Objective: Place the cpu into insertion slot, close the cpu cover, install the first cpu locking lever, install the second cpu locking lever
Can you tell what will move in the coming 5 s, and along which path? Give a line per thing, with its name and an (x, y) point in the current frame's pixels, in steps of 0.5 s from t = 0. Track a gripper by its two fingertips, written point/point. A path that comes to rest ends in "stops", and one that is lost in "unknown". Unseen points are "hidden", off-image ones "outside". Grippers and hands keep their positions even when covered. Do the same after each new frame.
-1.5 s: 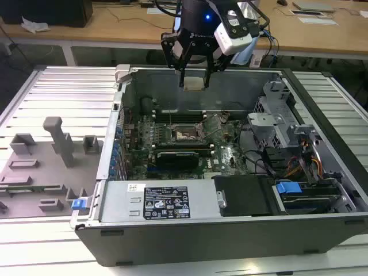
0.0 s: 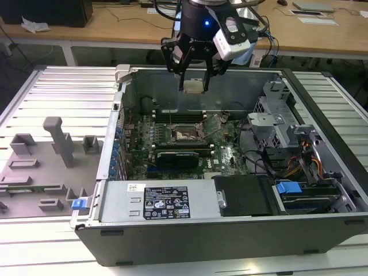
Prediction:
silver CPU chip: (193, 87) (193, 91) (192, 95) (192, 99) (191, 102) (191, 105) (191, 107) (190, 110) (190, 113) (190, 115) (190, 116)
gripper: (203, 89)/(183, 88) (203, 93)/(182, 93) (202, 97)/(182, 97) (201, 101)/(182, 100) (201, 104)/(182, 104) (200, 107)/(181, 107) (200, 109)/(181, 109) (199, 112)/(181, 112) (198, 114)/(180, 114) (198, 116)/(180, 116) (199, 118)/(181, 116)

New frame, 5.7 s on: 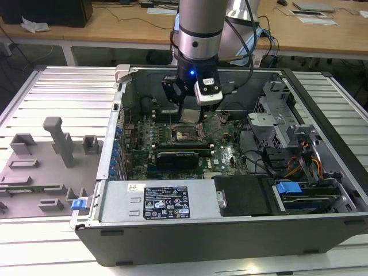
gripper: (200, 119)/(182, 116) (200, 121)/(183, 116) (200, 123)/(185, 117) (200, 125)/(186, 117) (200, 127)/(187, 118) (200, 128)/(188, 118) (200, 130)/(190, 119) (199, 131)/(191, 119) (199, 132)/(192, 120) stops

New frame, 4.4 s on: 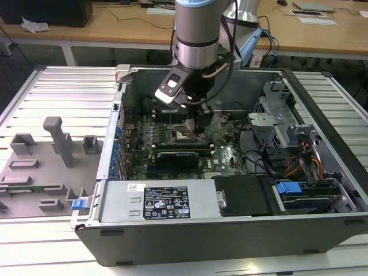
silver CPU chip: (191, 124) (191, 124) (191, 124) (191, 124) (190, 124) (190, 124) (189, 125) (187, 127) (186, 129) stops
gripper: (198, 133)/(193, 120) (198, 133)/(193, 121) (197, 134)/(194, 122) (197, 134)/(194, 121) (195, 132)/(193, 120) (193, 133)/(191, 120) (191, 133)/(189, 121) (189, 134)/(188, 122) (188, 136)/(187, 124) (187, 137)/(186, 126) (187, 139)/(186, 127)

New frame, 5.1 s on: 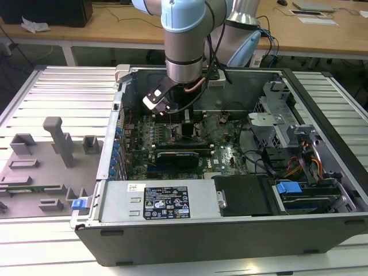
gripper: (187, 139)/(185, 127) (187, 139)/(185, 127) (187, 140)/(185, 128) (187, 140)/(185, 128) (187, 140)/(185, 126) (187, 137)/(186, 123) (187, 135)/(186, 125) (186, 131)/(186, 130) (186, 130)/(186, 130) (187, 129)/(187, 128) (187, 126)/(187, 126)

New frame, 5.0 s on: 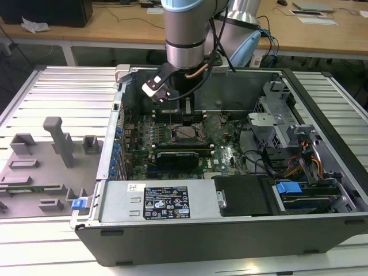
gripper: (187, 126)/(187, 126) (187, 121)/(187, 120) (186, 120)/(186, 120) (185, 120)/(185, 120) (188, 120)/(188, 120) (189, 119)/(189, 119) (189, 119)/(189, 119) (189, 119)/(189, 119) (189, 118)/(189, 118) stops

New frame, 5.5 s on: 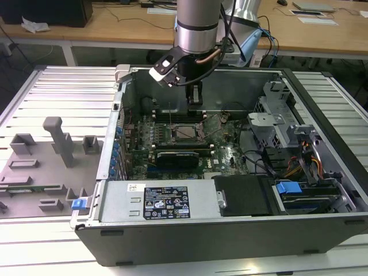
gripper: (192, 116)/(192, 116) (195, 116)/(195, 116) (197, 116)/(197, 116) (200, 116)/(200, 116) (206, 116)/(206, 116) (213, 116)/(213, 116) (220, 116)/(220, 116) (225, 116)/(225, 116) (227, 118)/(227, 118) (227, 121)/(227, 121) (226, 123)/(226, 123)

